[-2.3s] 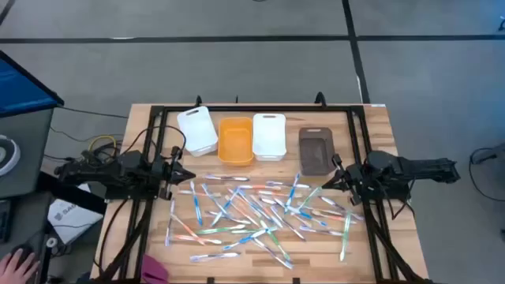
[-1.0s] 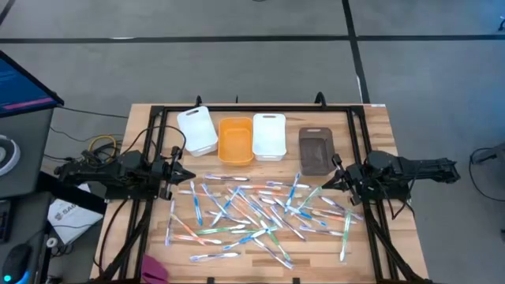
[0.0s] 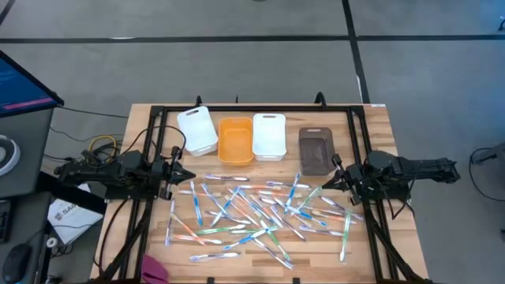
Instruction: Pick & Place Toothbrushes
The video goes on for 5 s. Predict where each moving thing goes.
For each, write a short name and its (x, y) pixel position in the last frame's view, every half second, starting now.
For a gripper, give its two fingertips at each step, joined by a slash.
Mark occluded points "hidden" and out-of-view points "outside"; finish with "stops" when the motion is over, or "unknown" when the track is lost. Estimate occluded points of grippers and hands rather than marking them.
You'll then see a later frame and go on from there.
robot's right gripper: (321, 188)/(321, 188) (321, 188)/(321, 188) (321, 188)/(321, 188) (321, 188)/(321, 188) (321, 187)/(321, 187) (321, 187)/(321, 187) (321, 185)/(321, 185) (318, 169)/(317, 167) (320, 167)/(320, 154) (320, 168)/(319, 154) (317, 171)/(318, 159)

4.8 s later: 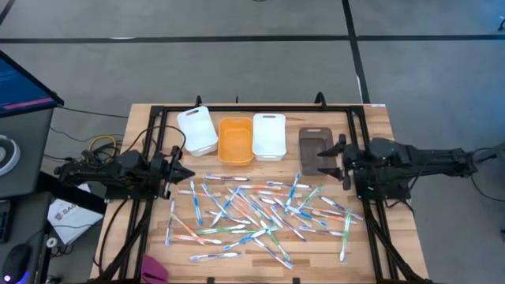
robot's left gripper: (195, 174)/(195, 174) (194, 172)/(194, 172) (205, 167)/(203, 176) (207, 166)/(206, 176) stops
robot's right gripper: (316, 170)/(316, 157) (315, 176)/(318, 165) (326, 192)/(333, 182) (329, 200)/(335, 191) (327, 205)/(332, 197) (330, 206)/(332, 198) (329, 204)/(330, 203) (329, 203)/(329, 202) (330, 203)/(330, 202) (318, 186)/(318, 186) (323, 159)/(323, 158)

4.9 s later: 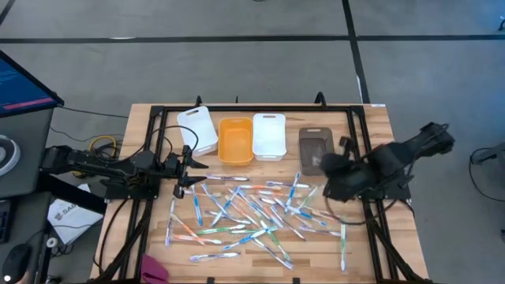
clear purple toothbrush: hidden (340, 151) (317, 168) (313, 168) (328, 146) (329, 142) (323, 145) (321, 152) (320, 156) (319, 159) (318, 161)
robot's right gripper: (321, 163)/(321, 162) (337, 149)/(337, 148) (309, 172)/(309, 171) (315, 175)/(315, 174) (331, 137)/(332, 137) (328, 131)/(328, 131) (317, 131)/(318, 130) (314, 141)/(315, 141) (313, 147)/(313, 146) (313, 152)/(316, 150) (317, 147)/(324, 143)

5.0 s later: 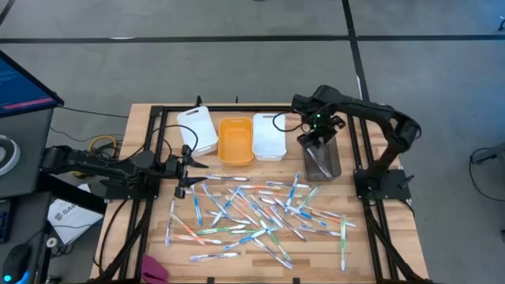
robot's left gripper: (209, 168)/(208, 178) (209, 171)/(207, 181) (208, 175)/(206, 185) stops
robot's right gripper: (317, 147)/(324, 143) (335, 167)/(342, 162) (342, 181)/(349, 177) (334, 195)/(340, 187) (334, 202)/(338, 194) (334, 203)/(337, 195) (332, 206)/(335, 199) (331, 212)/(333, 205) (327, 214)/(330, 208) stops

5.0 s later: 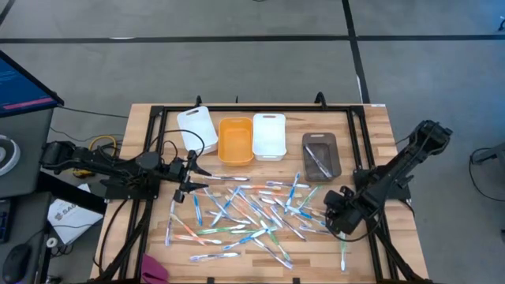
clear green toothbrush: (309, 199) (307, 198) (306, 198) (306, 196) (304, 194) (303, 194) (301, 194) (289, 189) (276, 184) (271, 180) (270, 178)
clear purple toothbrush: (288, 185) (288, 184) (288, 183) (290, 178) (294, 172) stops
robot's left gripper: (212, 176)/(209, 185) (212, 176)/(209, 185) (212, 176)/(209, 185) (212, 176)/(209, 185) (212, 176)/(209, 185) (212, 176)/(209, 185) (212, 176)/(209, 185) (212, 172)/(209, 182) (230, 172)/(228, 182) (255, 172)/(253, 184) (260, 170)/(259, 182)
robot's right gripper: (325, 213)/(327, 207) (321, 204)/(325, 199) (322, 201)/(326, 197) (320, 205)/(323, 201) (319, 207)/(319, 205) (311, 210)/(311, 208) (305, 210)/(305, 208) (285, 196)/(285, 195) (277, 184)/(277, 183) (275, 185)/(275, 184) (273, 180)/(273, 179)

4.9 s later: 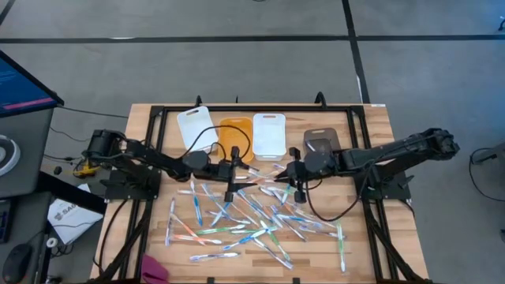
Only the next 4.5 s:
clear green toothbrush: (270, 178) (270, 177) (270, 177) (269, 176) (261, 174) (238, 167) (214, 150) (203, 135) stops
robot's left gripper: (260, 171)/(258, 183) (262, 169)/(261, 180) (262, 174)/(262, 175) (262, 173)/(262, 174) (261, 174)/(261, 174) (240, 170)/(240, 170) (218, 145)/(218, 146) (203, 122)/(204, 123) (198, 124)/(199, 125) (201, 131)/(201, 132)
robot's right gripper: (274, 180)/(274, 179) (273, 179)/(273, 178) (273, 179)/(273, 177) (273, 181)/(273, 173) (276, 175)/(277, 163) (287, 182)/(288, 171) (266, 193)/(268, 182) (254, 199)/(254, 187) (254, 206)/(253, 193) (254, 213)/(252, 199)

